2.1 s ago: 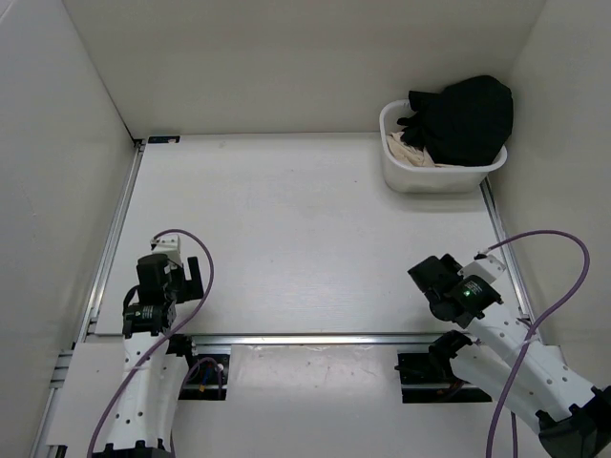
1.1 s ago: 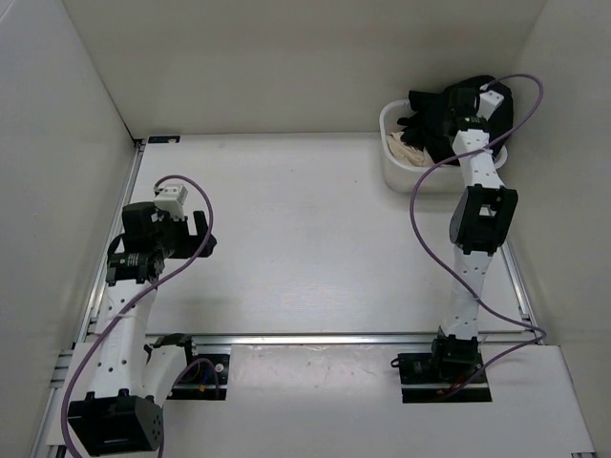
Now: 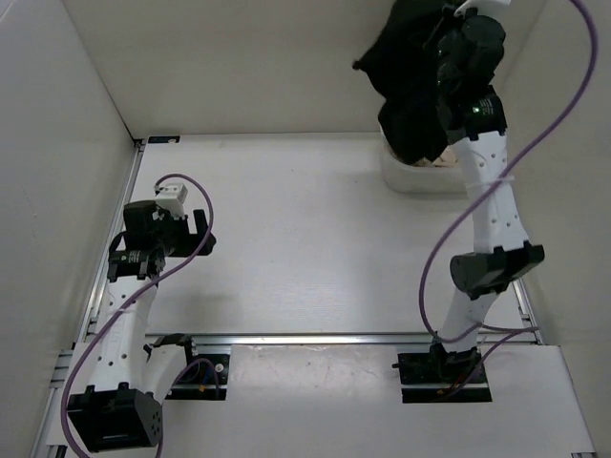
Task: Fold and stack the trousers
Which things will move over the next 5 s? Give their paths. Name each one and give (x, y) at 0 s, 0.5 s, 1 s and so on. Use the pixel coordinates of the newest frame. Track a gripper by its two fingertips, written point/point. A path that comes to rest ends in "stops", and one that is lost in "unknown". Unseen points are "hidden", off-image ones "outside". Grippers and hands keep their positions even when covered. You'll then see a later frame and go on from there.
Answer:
black trousers: (419, 76) (365, 131) (312, 203) (304, 216) (304, 216) (309, 218) (313, 210) (300, 212) (276, 264) stops
robot's left gripper: (185, 238)/(214, 239) (162, 217)/(195, 216) (156, 215)/(190, 213) (233, 238)/(259, 245) (298, 283)/(311, 296) (300, 286)/(300, 286) (224, 222)/(224, 222) (157, 171)/(161, 171) (126, 187)/(157, 179) (222, 242)/(249, 247) (231, 279)/(231, 279)
robot's right gripper: (443, 15)/(443, 15) (331, 5)/(331, 5) (313, 150)/(343, 153) (347, 219)/(369, 224) (346, 227)/(362, 235) (348, 232)/(348, 232) (365, 213)/(365, 213) (223, 130)/(223, 130) (235, 215)/(259, 194) (305, 208)/(325, 208) (295, 233)/(309, 234)

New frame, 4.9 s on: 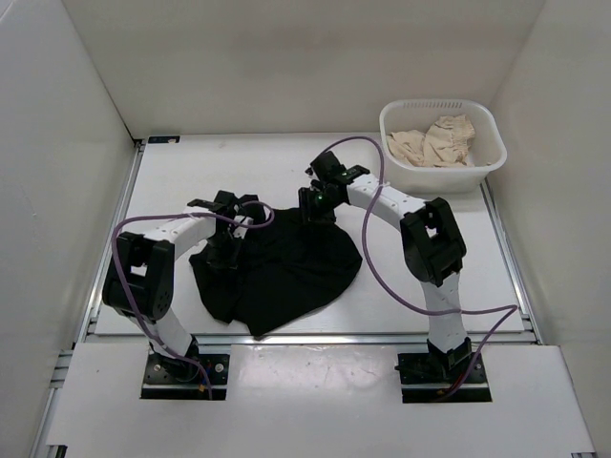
black trousers: (276, 266) (268, 262) (272, 234) (268, 234) (266, 237) (268, 233) (273, 219) (273, 170) (270, 228) stops
robot's left gripper: (229, 279)/(233, 280) (210, 264)/(210, 264) (165, 246)/(165, 246) (154, 248)/(181, 242) (181, 217)/(212, 217) (255, 228)/(278, 236) (245, 189)/(245, 189) (178, 198)/(201, 200) (159, 259)/(190, 254) (189, 188)/(215, 186) (174, 173)/(194, 171)
robot's right gripper: (298, 231)/(310, 232) (300, 239)/(300, 239) (372, 161)/(372, 161) (332, 156)/(345, 160) (341, 215)/(365, 221) (353, 229)/(374, 238) (356, 204)/(356, 204) (375, 183)/(375, 183) (384, 227)/(384, 227) (389, 252)/(390, 252) (392, 253)/(393, 253)

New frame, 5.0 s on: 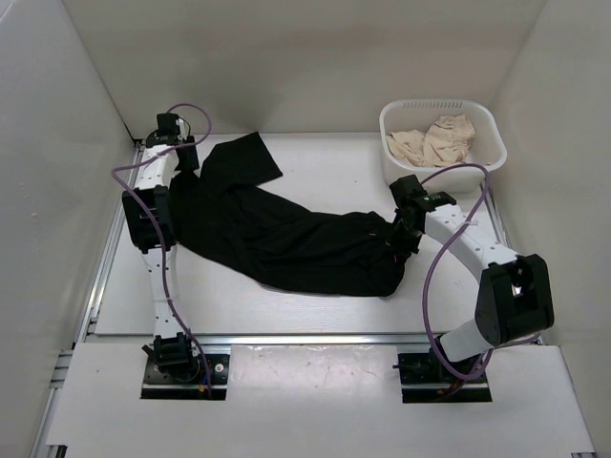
black trousers: (273, 230) (273, 230) (273, 230) (273, 230) (273, 230) (272, 229) (273, 225) (301, 235) (309, 237) (307, 265) (305, 277)
robot's left gripper: (173, 171)/(193, 169) (176, 173)/(197, 170) (175, 173)/(197, 170) (174, 162)/(197, 159) (181, 174)/(202, 171) (192, 174)/(192, 174) (122, 160)/(122, 160) (136, 276)/(136, 276) (100, 263)/(100, 263) (118, 324)/(118, 324) (93, 330)/(117, 311)
robot's right gripper: (392, 253)/(393, 253) (395, 250)/(395, 250) (395, 250)/(395, 251) (393, 251)/(394, 251) (394, 251)/(394, 251) (399, 249)/(399, 249) (418, 215)/(418, 215) (443, 293)/(443, 294) (488, 267)/(489, 268) (484, 308)/(484, 308) (481, 290)/(500, 312)

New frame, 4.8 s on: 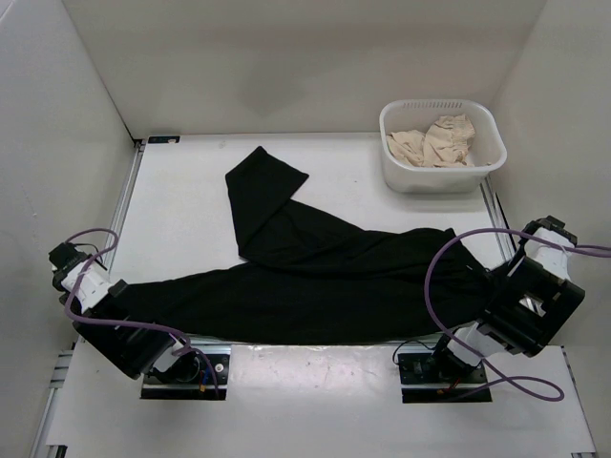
black trousers: (305, 277) (305, 277) (296, 277) (294, 275) (293, 275) (293, 275) (287, 279) (280, 280) stops
robot's left gripper: (98, 329)/(115, 315) (112, 298)/(132, 287) (127, 290)/(138, 286) (122, 265)/(141, 258) (201, 166)/(226, 167) (262, 193)/(280, 199) (256, 200)/(256, 200) (174, 205)/(181, 202) (175, 233)/(192, 228) (220, 218)/(235, 220) (225, 216)/(225, 216)
robot's right gripper: (486, 295)/(498, 309) (464, 275)/(487, 292) (441, 294)/(459, 307) (436, 284)/(454, 296) (454, 222)/(474, 241) (439, 230)/(452, 243) (446, 241)/(446, 241) (445, 241)/(446, 241) (443, 243)/(444, 243) stops

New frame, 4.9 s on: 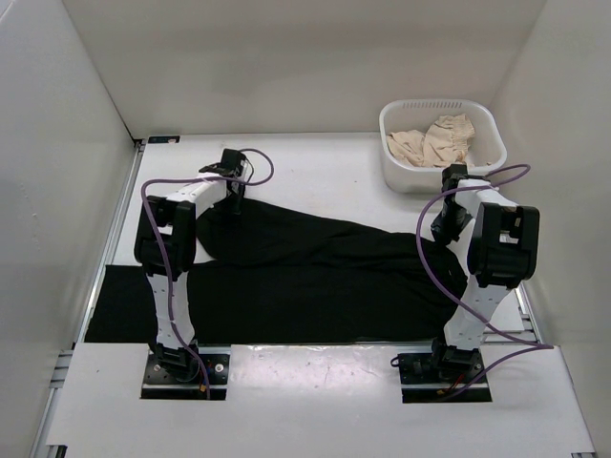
black trousers: (279, 280) (280, 280) (283, 280) (284, 280) (284, 280) (282, 261) (280, 267) (279, 277) (276, 273) stops
robot's left gripper: (225, 216)/(225, 216) (149, 223)/(149, 223) (122, 252)/(141, 246) (175, 223)/(200, 224) (171, 224)/(181, 224) (142, 194)/(142, 194) (108, 217)/(108, 217) (122, 237)/(122, 237) (125, 200)/(125, 200) (127, 198)/(154, 191) (120, 235)/(145, 225)
robot's right gripper: (441, 247)/(442, 247) (445, 246)/(446, 247) (462, 240)/(463, 241) (457, 241)/(458, 241) (456, 240)/(456, 241) (464, 214)/(465, 215) (467, 247)/(468, 247) (453, 263)/(477, 279) (443, 287)/(462, 303) stops

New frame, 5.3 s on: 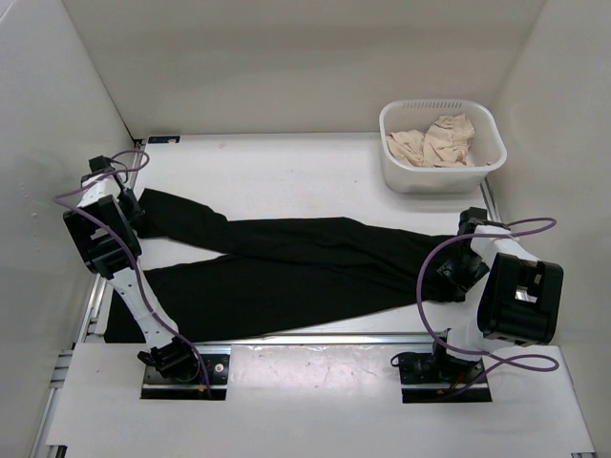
black trousers: (274, 270) (286, 272) (285, 268) (285, 268) (285, 268) (284, 269) (283, 269) (289, 269) (293, 271) (296, 274) (300, 282)
robot's left gripper: (138, 228)/(141, 227) (129, 219)/(129, 219) (125, 277)/(146, 267) (118, 238)/(137, 228) (137, 232)/(140, 230) (133, 228)/(133, 228) (129, 225)/(129, 225) (124, 222)/(124, 222) (111, 195)/(111, 195) (112, 271)/(112, 271) (124, 327)/(124, 327)
robot's right gripper: (444, 287)/(455, 296) (469, 266)/(469, 266) (463, 279)/(472, 285) (459, 285)/(472, 293) (461, 286)/(473, 294) (458, 285)/(476, 295) (464, 288)/(464, 288) (475, 256)/(475, 256) (483, 194)/(483, 194) (490, 227)/(490, 227) (484, 251)/(484, 251)

